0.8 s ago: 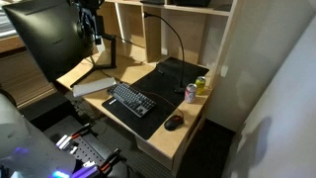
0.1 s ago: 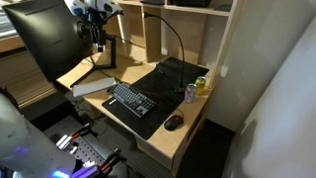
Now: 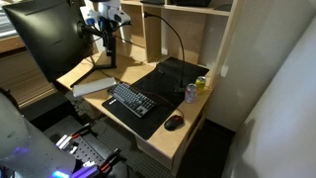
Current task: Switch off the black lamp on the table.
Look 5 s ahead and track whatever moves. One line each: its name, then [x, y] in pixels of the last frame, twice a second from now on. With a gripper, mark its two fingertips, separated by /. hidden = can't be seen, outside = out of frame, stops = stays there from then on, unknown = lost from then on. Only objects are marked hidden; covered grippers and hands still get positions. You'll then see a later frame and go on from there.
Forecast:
gripper: [109, 55]/[105, 47] [115, 58]/[113, 49] [132, 72]/[134, 63] [134, 73]/[137, 64] [144, 70]/[150, 61] [147, 73]/[153, 65] [151, 72]/[159, 67] [151, 73]/[160, 67] [154, 74]/[162, 68] [156, 74]/[162, 69] [158, 73]/[162, 71]

